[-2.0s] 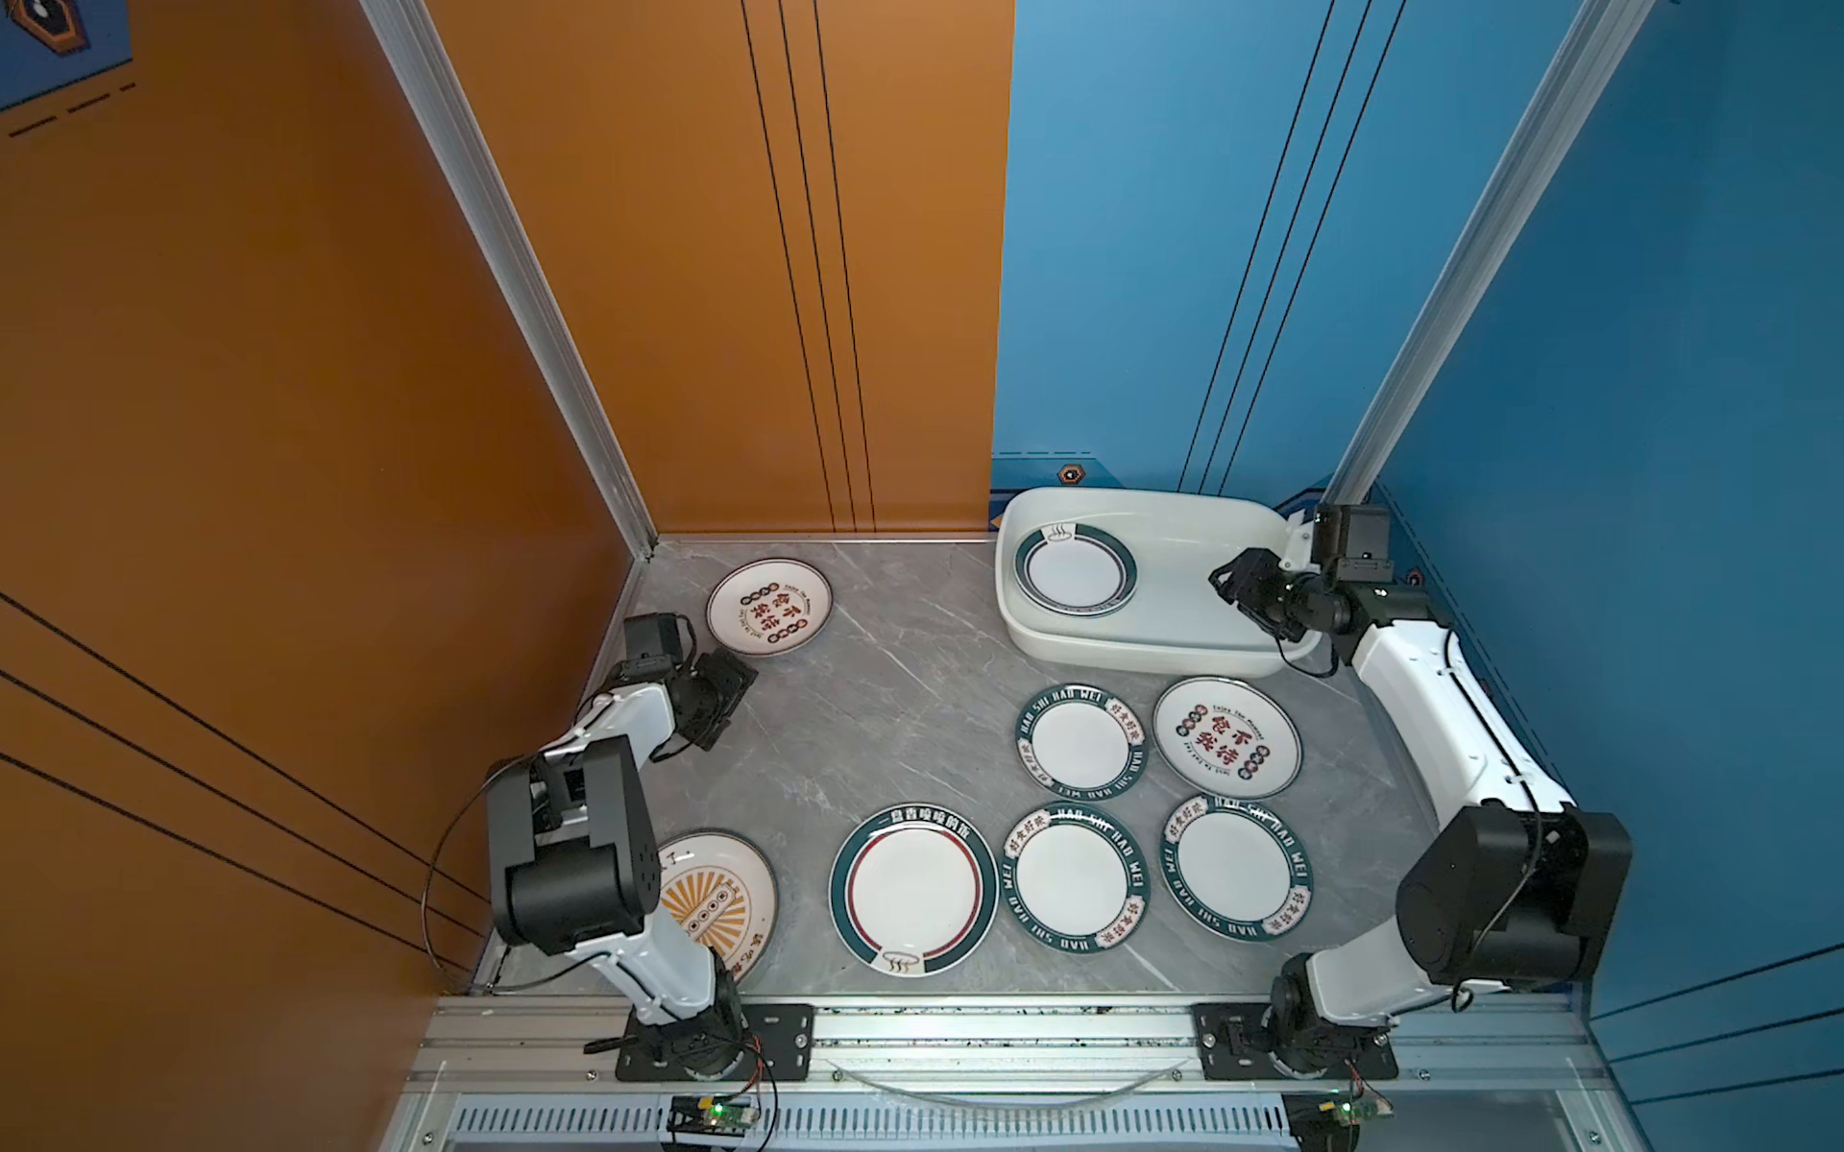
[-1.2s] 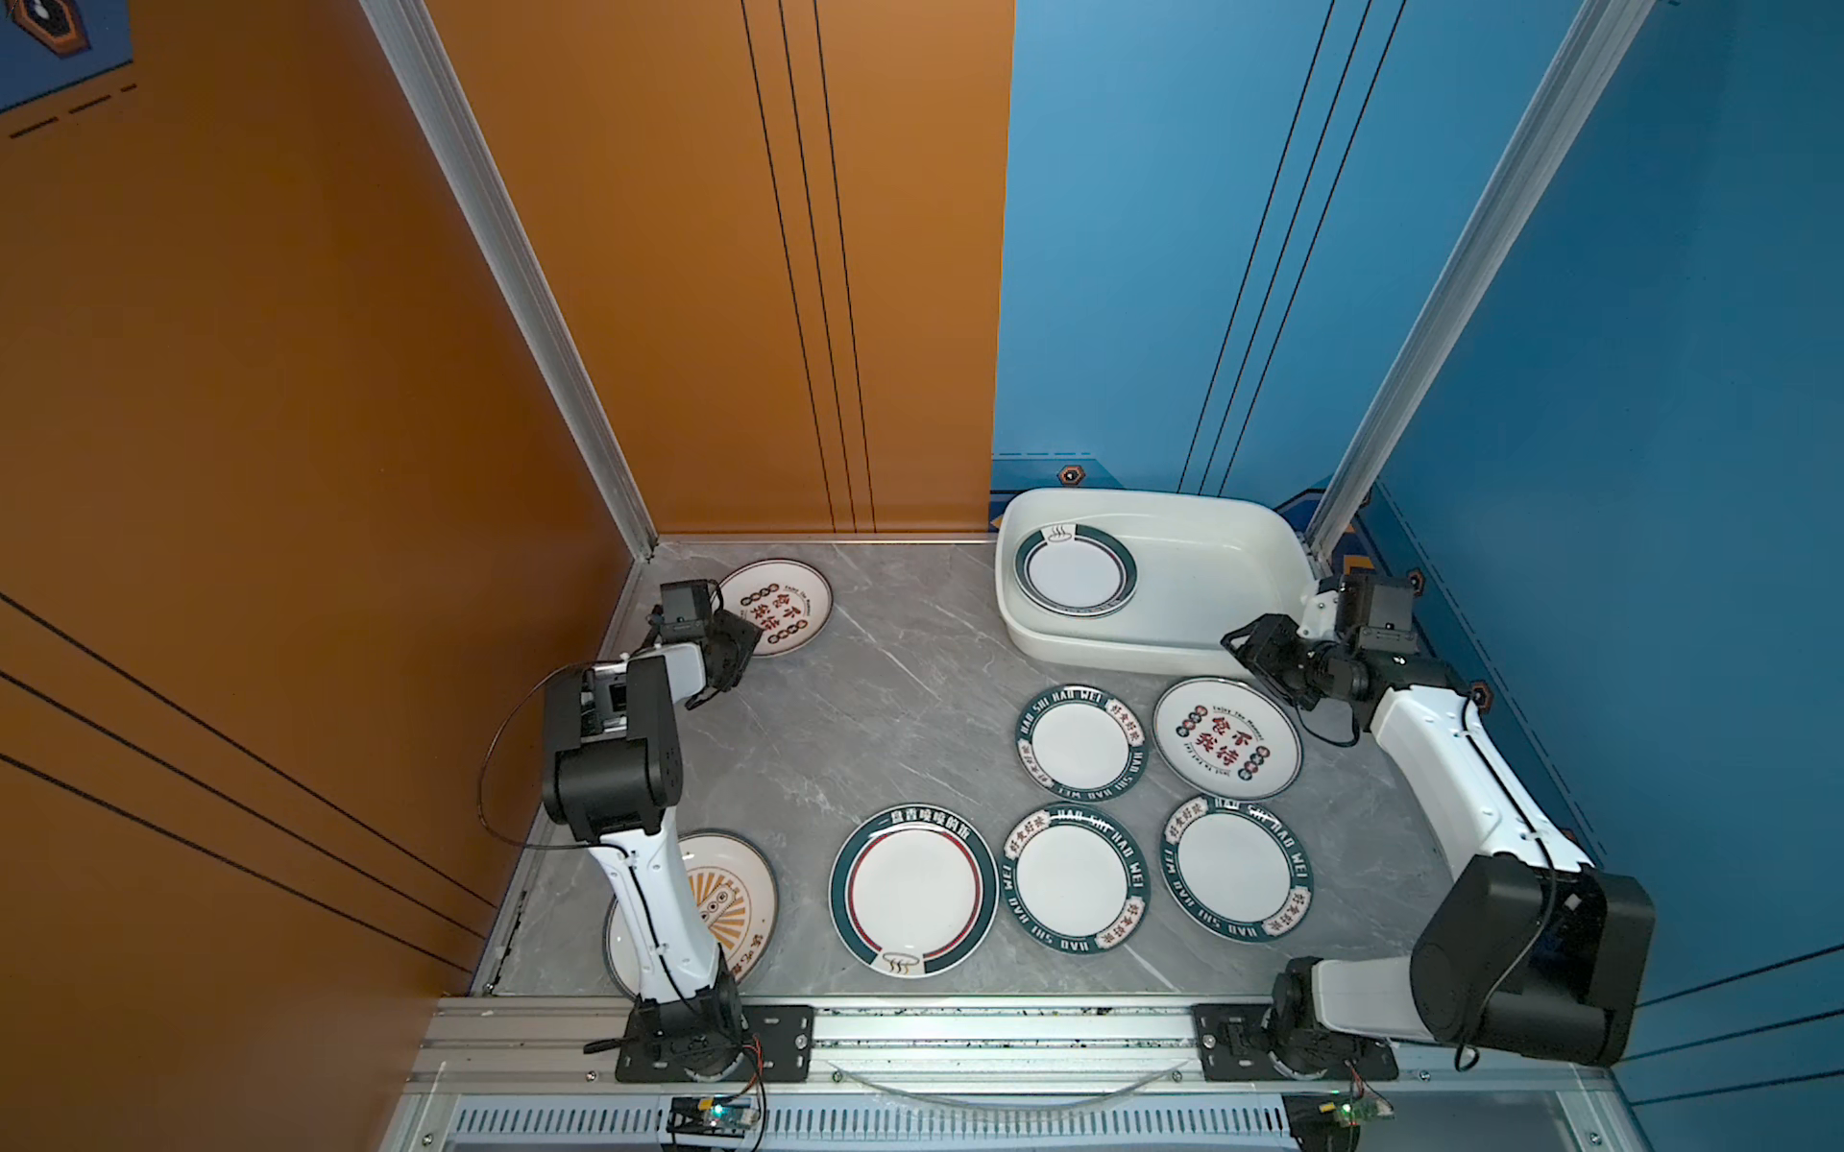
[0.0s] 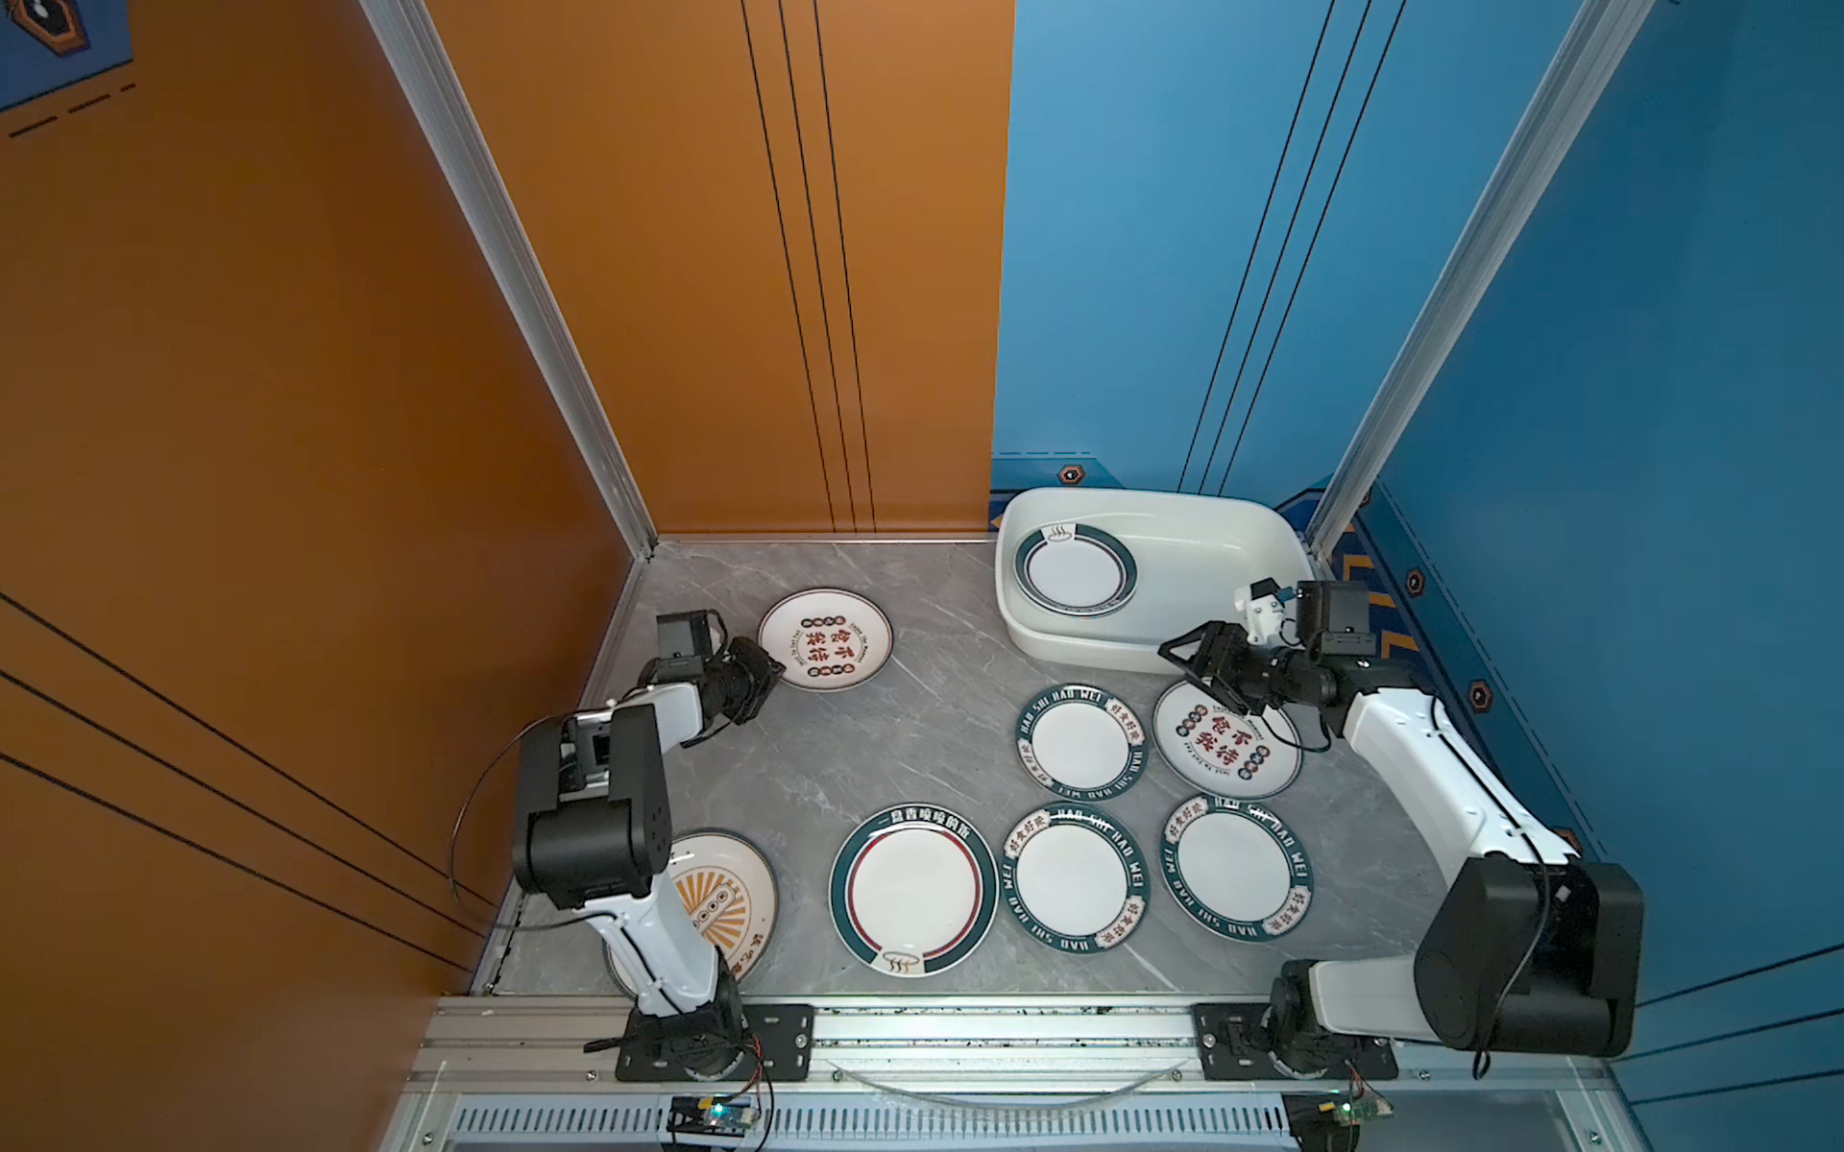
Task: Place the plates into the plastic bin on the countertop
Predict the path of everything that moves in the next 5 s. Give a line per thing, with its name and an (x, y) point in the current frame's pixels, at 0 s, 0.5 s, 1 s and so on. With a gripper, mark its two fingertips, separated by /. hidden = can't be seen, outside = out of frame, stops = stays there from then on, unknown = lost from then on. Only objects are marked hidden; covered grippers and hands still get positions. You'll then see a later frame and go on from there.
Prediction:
white plate with red characters: (824, 636) (870, 639) (944, 680) (969, 683) (971, 683) (1006, 643) (1059, 567) (1090, 534) (1091, 542) (1088, 555) (1085, 566)
robot's left gripper: (782, 669)/(784, 666) (811, 669)/(813, 666) (876, 700)/(878, 697) (900, 695)/(902, 693) (902, 694)/(909, 688) (867, 707)/(915, 680) (839, 720)/(889, 692) (835, 742)/(885, 712) stops
robot's right gripper: (1159, 650)/(1183, 674) (1066, 653)/(1087, 672) (1022, 650)/(1041, 668) (1010, 663)/(1019, 672) (1012, 670)/(1014, 671) (1046, 648)/(1048, 649) (1107, 566)/(1109, 568) (1129, 531)/(1131, 533) (1126, 550)/(1128, 552) (1123, 561)/(1125, 564) (1118, 570)/(1131, 581)

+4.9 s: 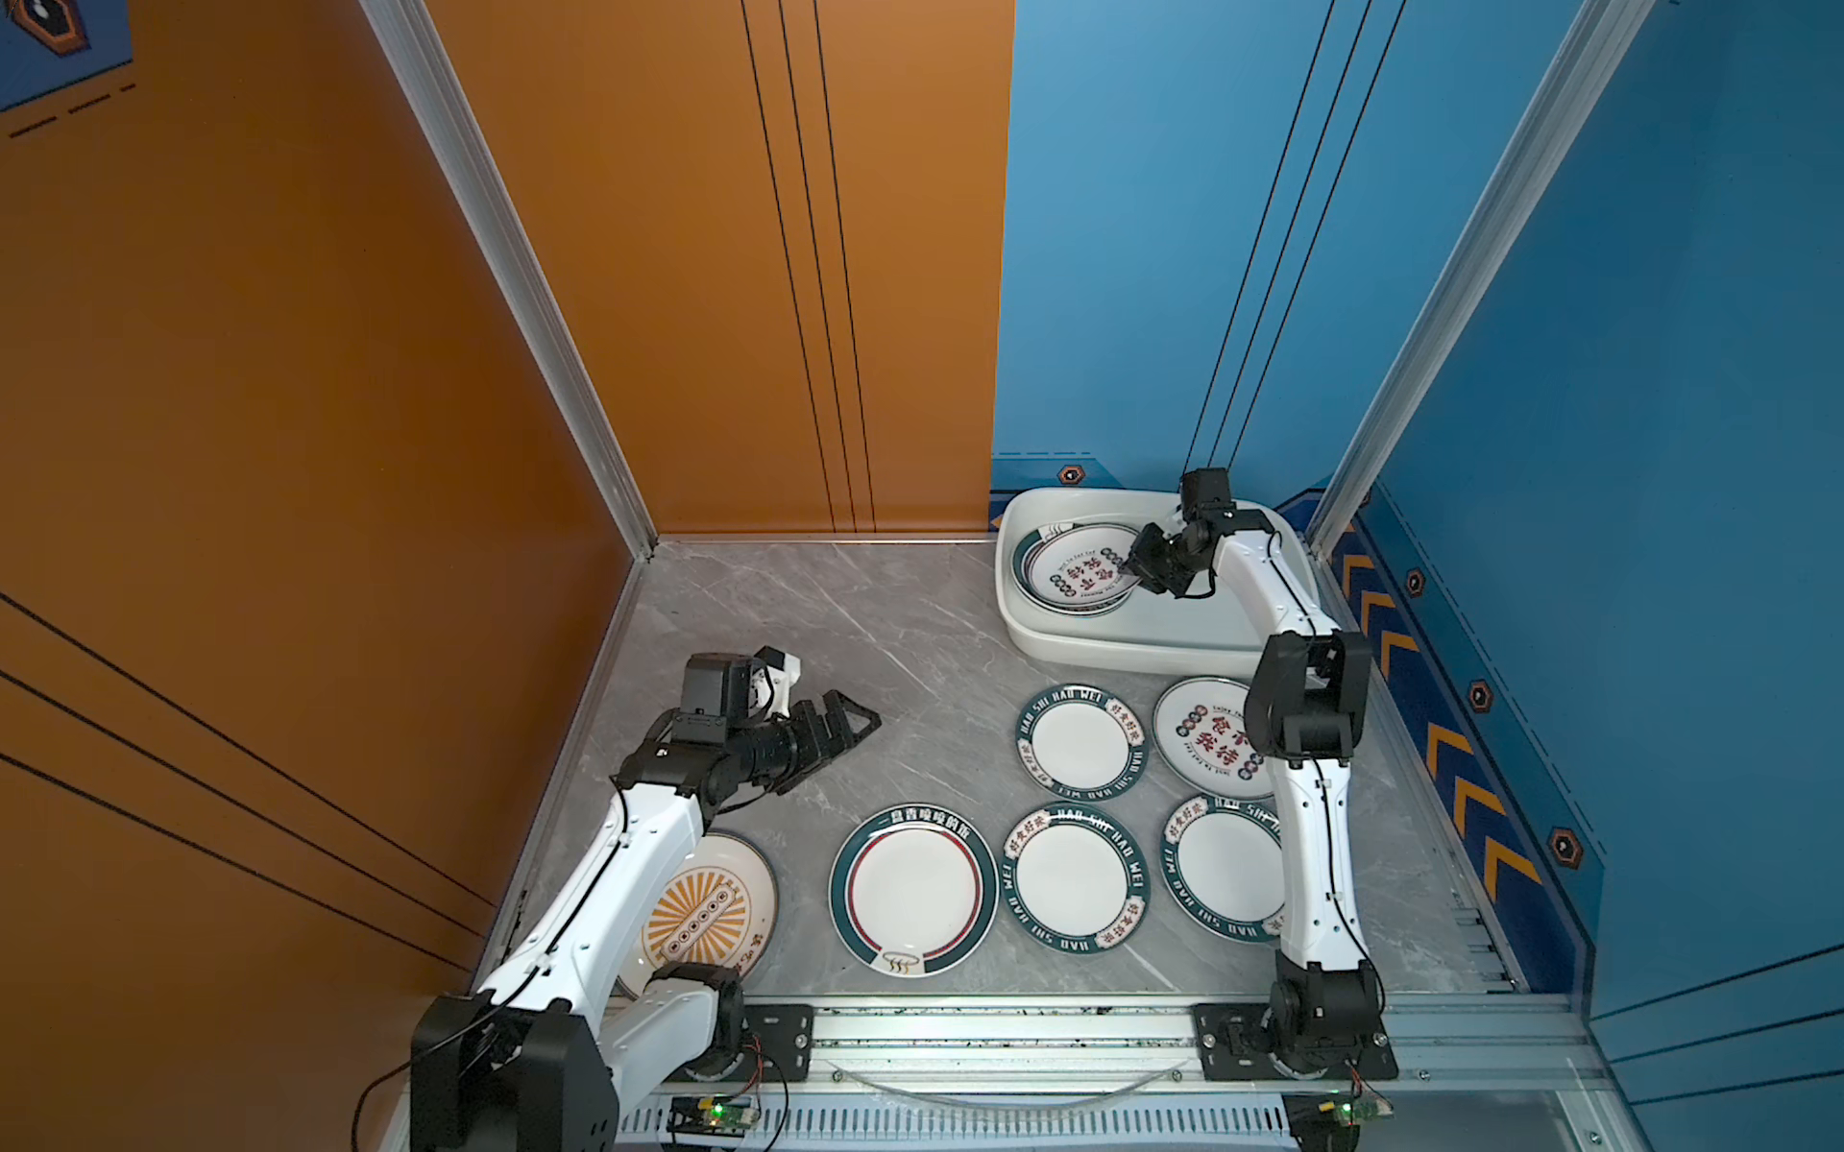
green-rimmed lettered plate: (1080, 740) (1080, 740) (1080, 740) (1080, 740) (1080, 740) (1080, 740) (1082, 740) (1080, 740) (1048, 735) (1018, 722) (987, 710)
robot's left gripper: (829, 753)/(877, 721) (830, 754)/(878, 721) (862, 764)/(913, 738) (926, 763)/(977, 743) (968, 763)/(1013, 744) (1007, 749)/(1038, 736) (1024, 744)/(1037, 737) (1031, 739)/(1033, 738) (983, 736)/(985, 734) (923, 713)/(925, 711) (902, 719)/(904, 717)
robot's right gripper: (1121, 568)/(1129, 576) (1115, 580)/(1136, 594) (1139, 558)/(1167, 572) (1192, 595)/(1223, 612) (1193, 646)/(1223, 664) (1192, 665)/(1220, 683) (1193, 670)/(1220, 689) (1193, 680)/(1220, 699) (1182, 680)/(1207, 699) (1110, 676)/(1131, 695) (1045, 675)/(1062, 691)

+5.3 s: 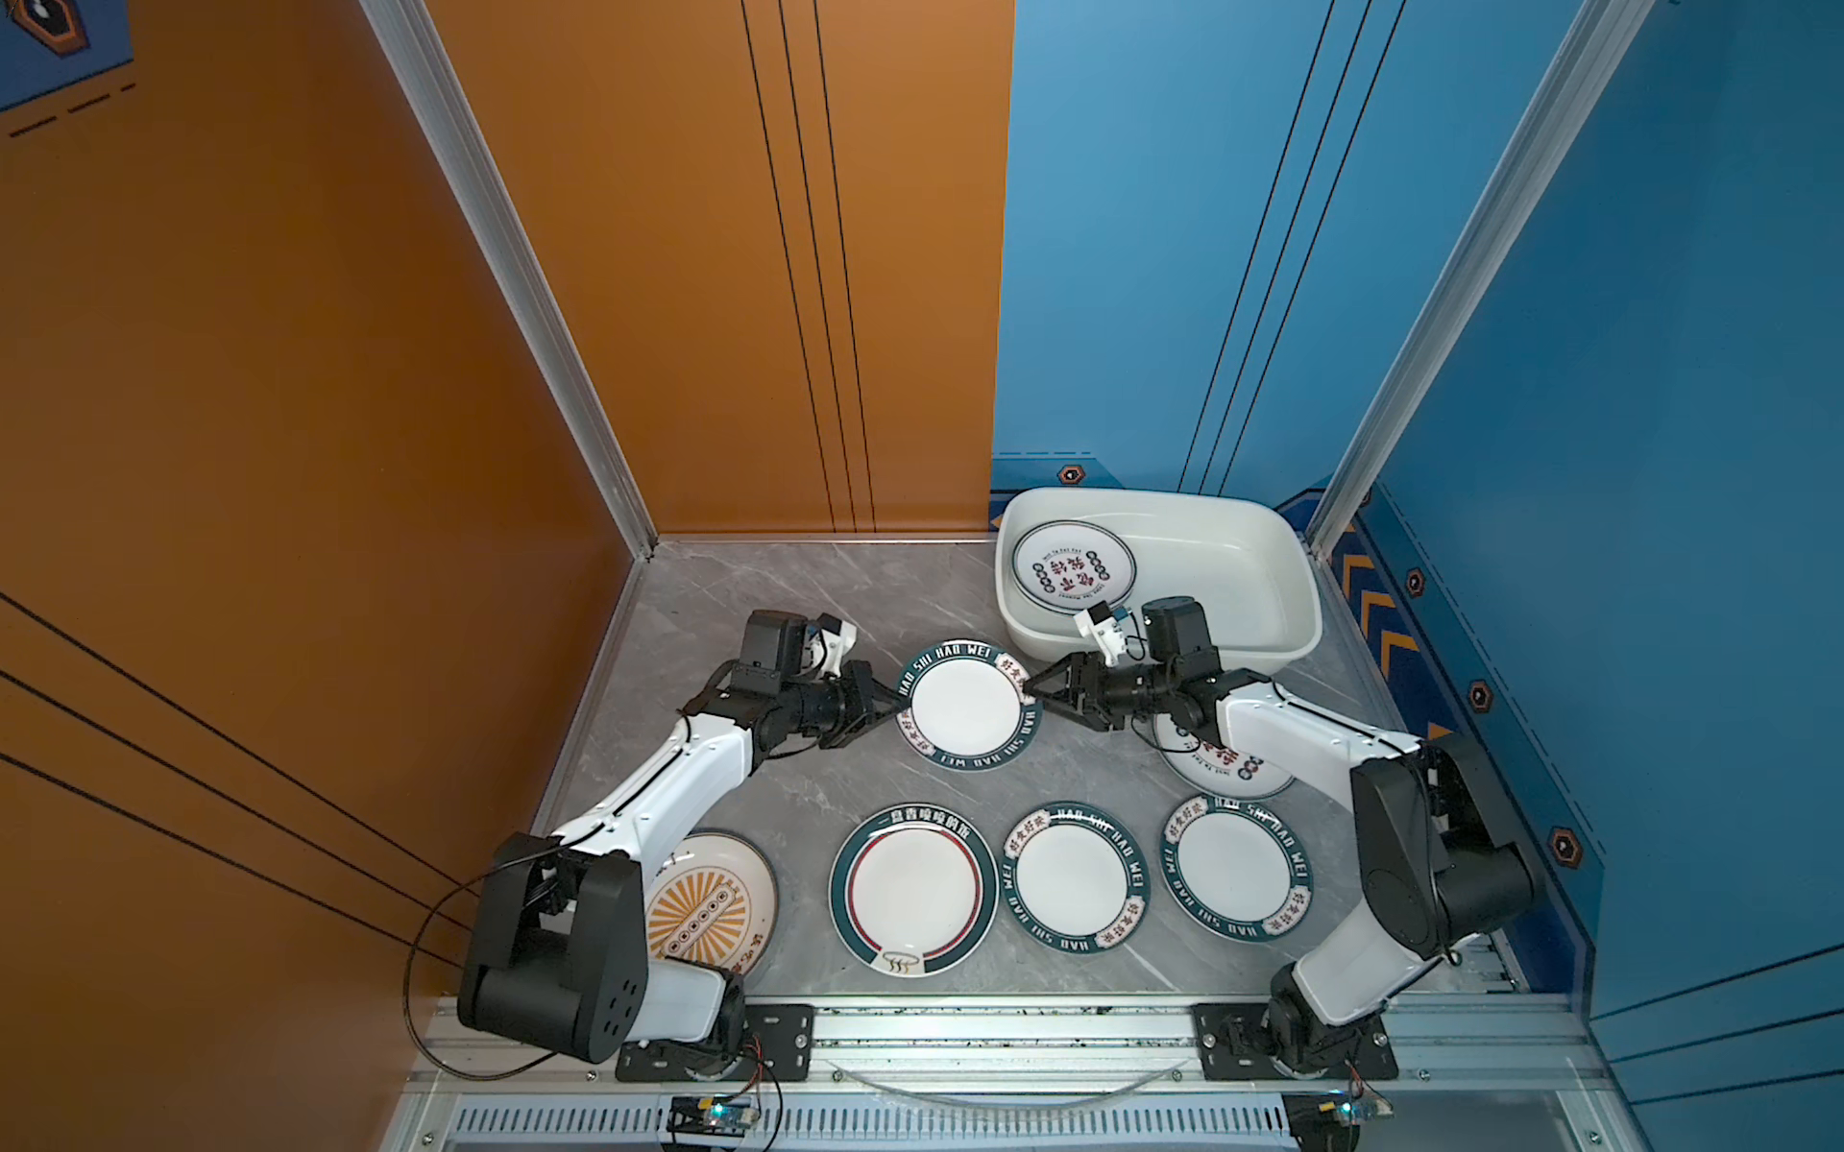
green-rimmed lettered plate: (968, 703) (970, 701) (978, 698) (1093, 616) (1207, 543) (1216, 568) (1221, 592) (1215, 601) stops
robot's left gripper: (905, 704)/(907, 702) (909, 704)/(911, 703) (909, 711)/(918, 704) (892, 722)/(939, 697) (887, 721)/(934, 698) (889, 723)/(936, 703) (888, 726)/(937, 706) (889, 728)/(937, 709) (895, 739)/(944, 723) (961, 748)/(1014, 756) (1006, 776)/(1049, 803)
robot's right gripper: (1025, 689)/(1042, 704) (1000, 694)/(1004, 700) (1002, 694)/(1004, 696) (1106, 608)/(1109, 610) (1253, 537)/(1255, 539) (1249, 572)/(1252, 574) (1251, 597)/(1253, 600) (1260, 616)/(1269, 626) (1262, 614)/(1274, 627) (1299, 551)/(1316, 567) (1225, 638)/(1244, 653)

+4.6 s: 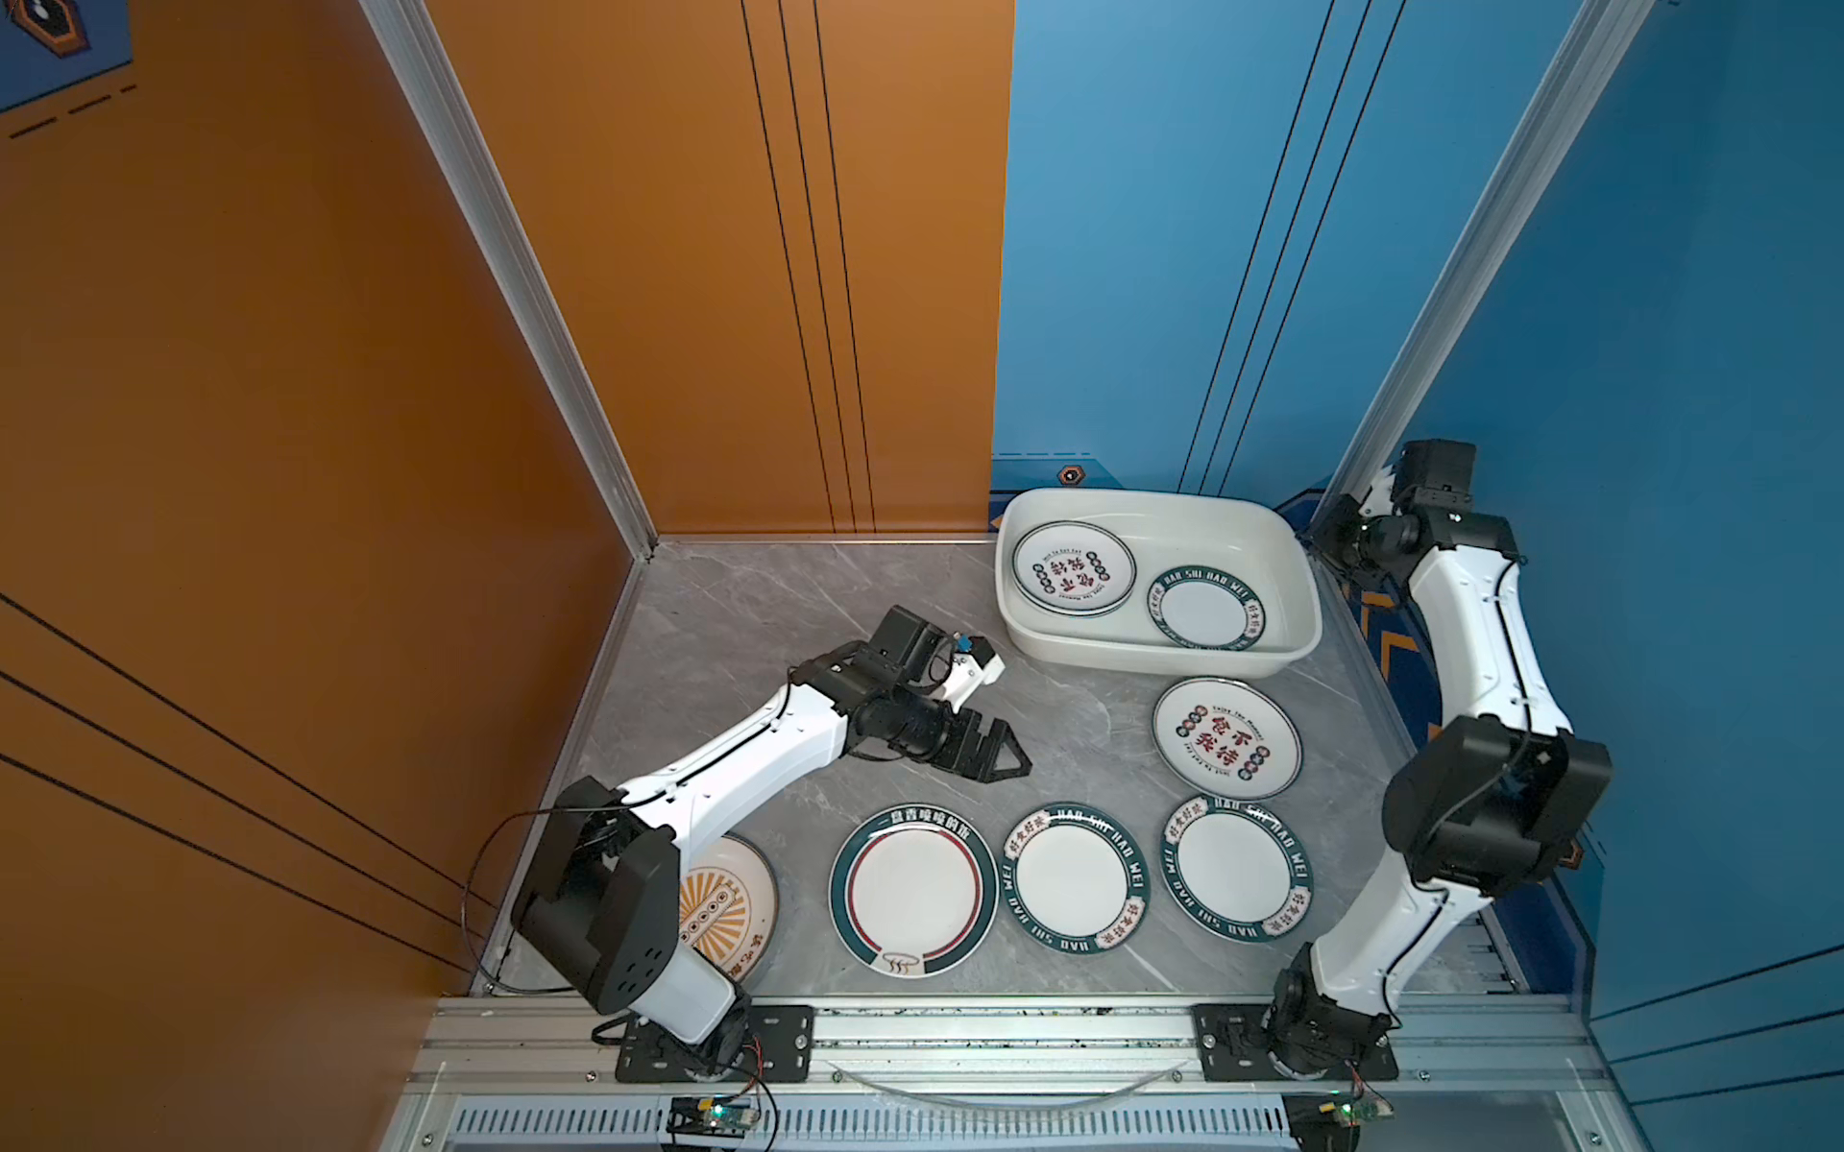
green-rimmed lettered plate: (1075, 876) (1075, 876) (1075, 876) (1076, 881) (1077, 886) (1078, 884) (1064, 801) (1040, 732) (1037, 697) (1040, 685) (1045, 675)
robot's left gripper: (976, 755)/(1027, 769) (1012, 775)/(1052, 801) (1027, 804)/(1053, 822) (1031, 820)/(1047, 831) (1035, 831)/(1040, 833) (1036, 827)/(1039, 828) (1027, 741)/(1029, 742) (987, 700)/(990, 700) (981, 674)/(983, 674) stops
robot's right gripper: (1298, 534)/(1316, 551) (1218, 652)/(1238, 667) (1205, 670)/(1225, 683) (1204, 674)/(1224, 688) (1204, 674)/(1223, 688) (1202, 682)/(1223, 695) (1177, 687)/(1201, 703) (1144, 684)/(1164, 700) (1106, 699)/(1127, 712) (1080, 699)/(1087, 706) (1078, 692)/(1080, 694)

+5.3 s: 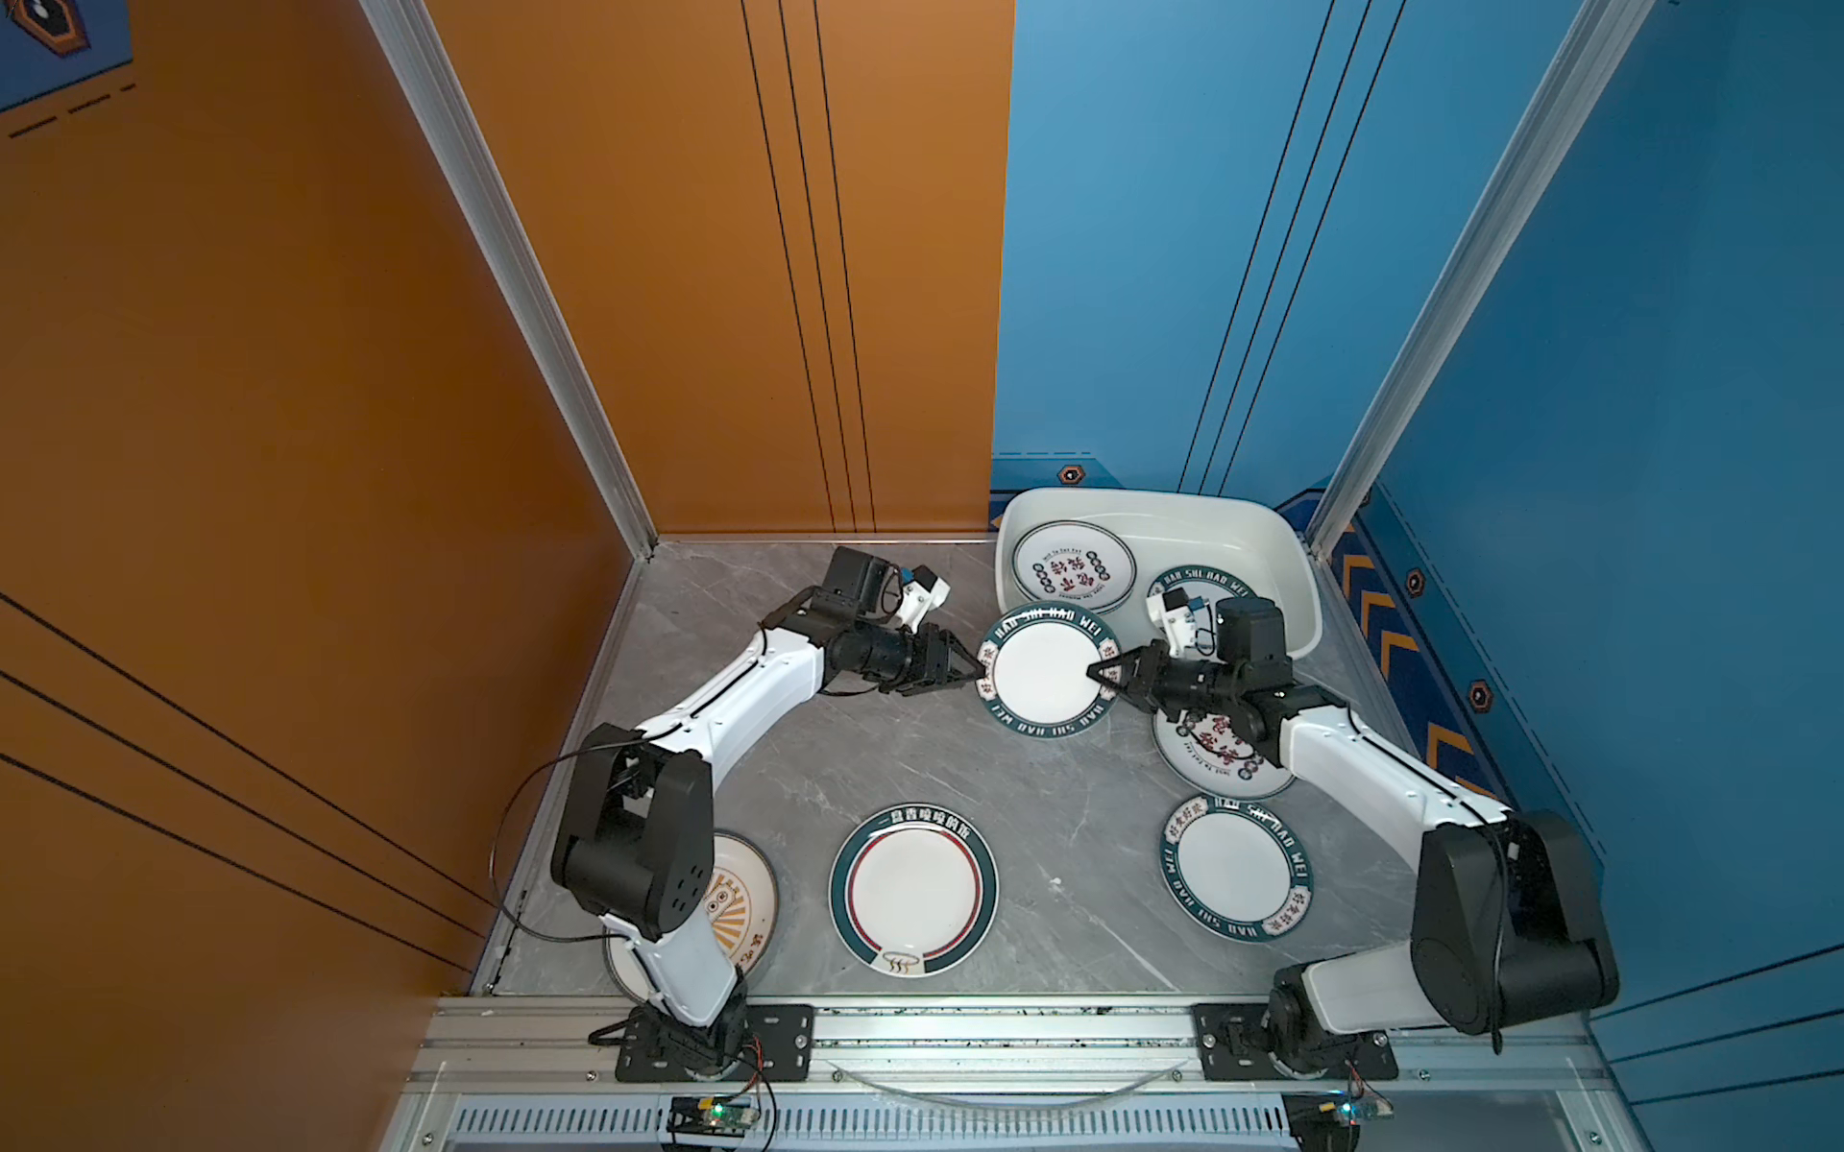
green-rimmed lettered plate: (1049, 668) (1110, 648) (1172, 627) (1221, 612) stops
robot's left gripper: (963, 679)/(985, 672) (908, 684)/(958, 674) (873, 692)/(924, 678) (867, 695)/(918, 679) (867, 695)/(919, 680) (863, 695)/(914, 679) (866, 700)/(917, 685) (947, 738)/(1003, 733) (1041, 764)/(1103, 761) (1100, 765)/(1158, 757) (1132, 757)/(1181, 744)
robot's right gripper: (1090, 671)/(1092, 672) (1218, 577)/(1220, 579) (1251, 591)/(1253, 594) (1253, 613)/(1256, 616) (1252, 619)/(1262, 632) (1256, 618)/(1270, 633) (1264, 618)/(1280, 632) (1287, 549)/(1318, 575) (1273, 620)/(1313, 651) (1264, 645)/(1303, 676) (1260, 650)/(1299, 681)

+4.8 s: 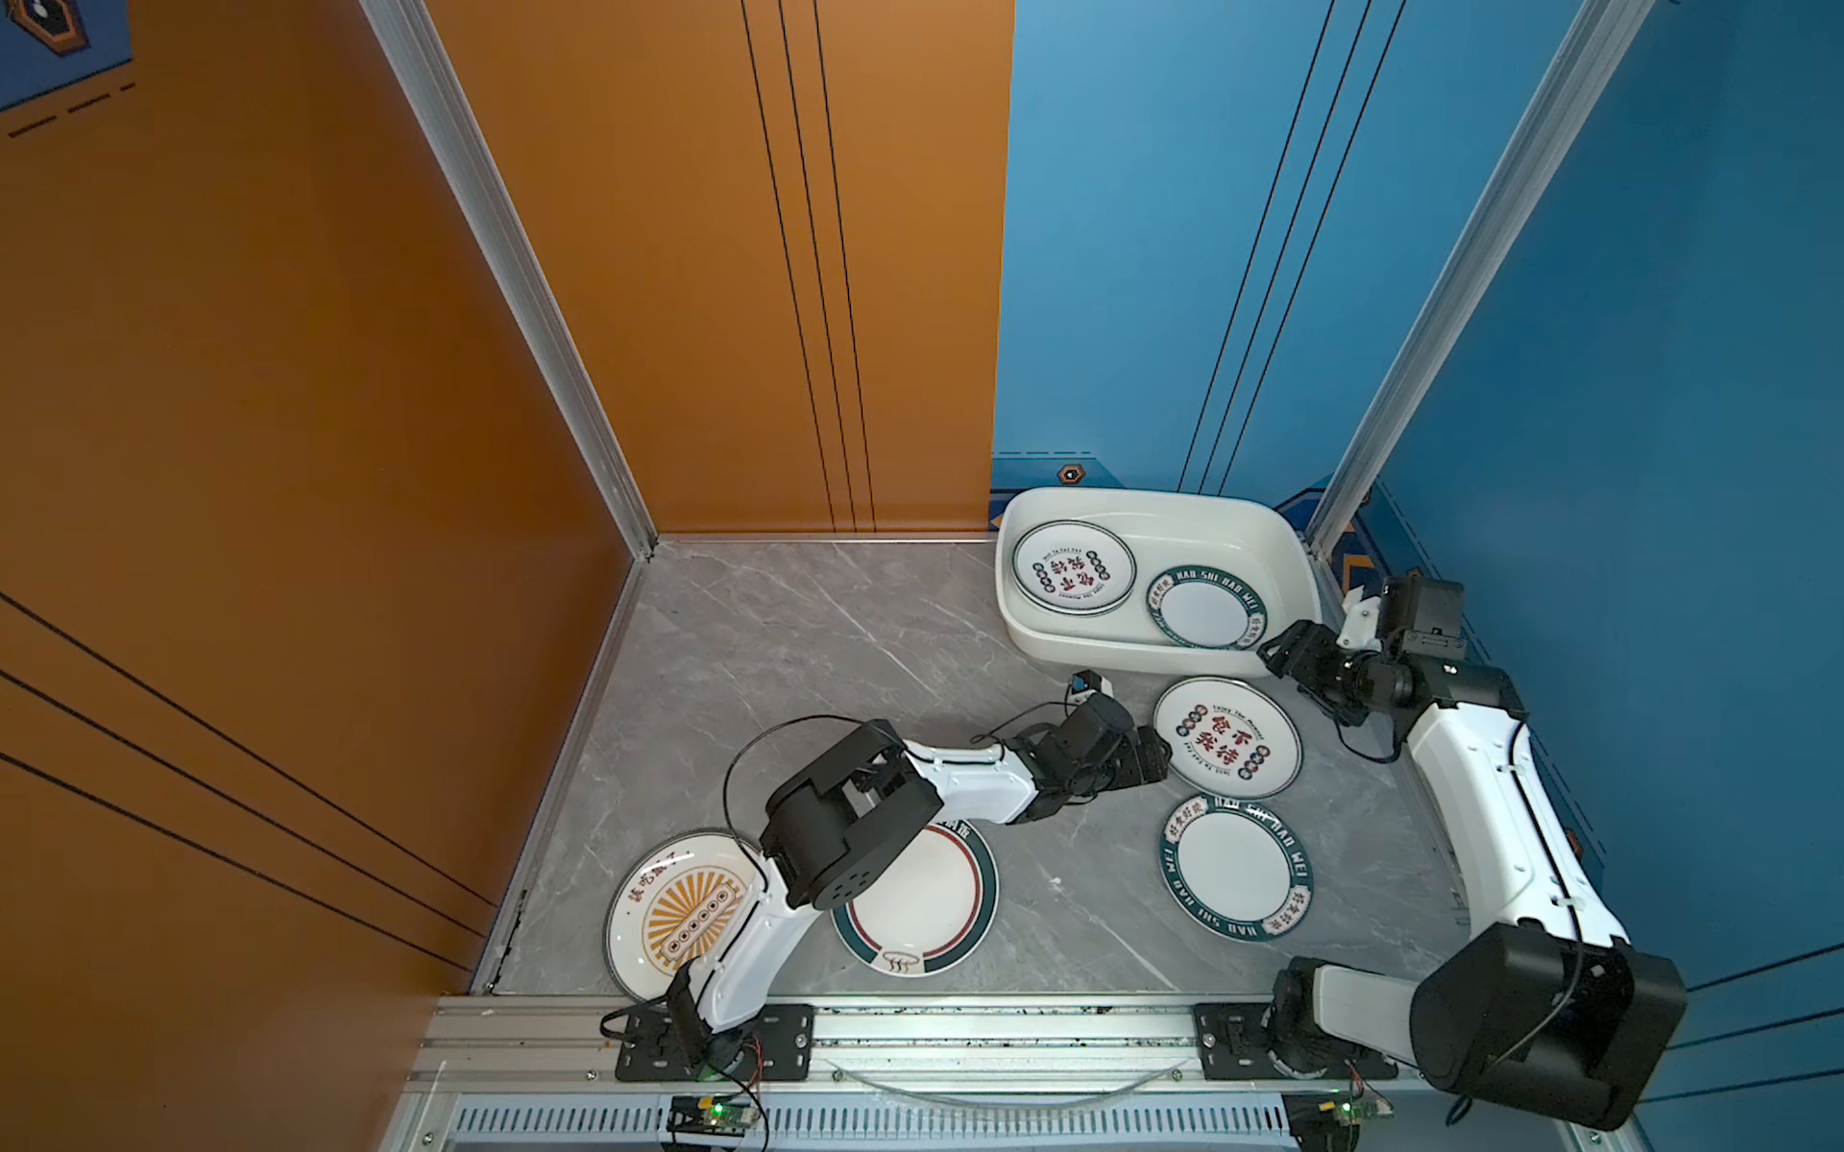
white plate with red characters: (1227, 737) (1227, 737) (1230, 737) (1233, 740) (1202, 740) (1088, 730) (1017, 715) stops
robot's left gripper: (1118, 763)/(1172, 751) (1150, 753)/(1184, 743) (1170, 753)/(1185, 748) (1174, 746)/(1179, 744) (1142, 742)/(1145, 740) (1026, 745)/(1030, 743) (943, 699)/(946, 696) (939, 713)/(941, 711) stops
robot's right gripper: (1261, 651)/(1300, 681) (1259, 654)/(1297, 684) (1256, 658)/(1294, 688) (1253, 660)/(1290, 689) (1252, 663)/(1288, 693) (1213, 657)/(1246, 686) (1120, 659)/(1144, 681) (1071, 670)/(1091, 688) (1044, 691)/(1054, 699) stops

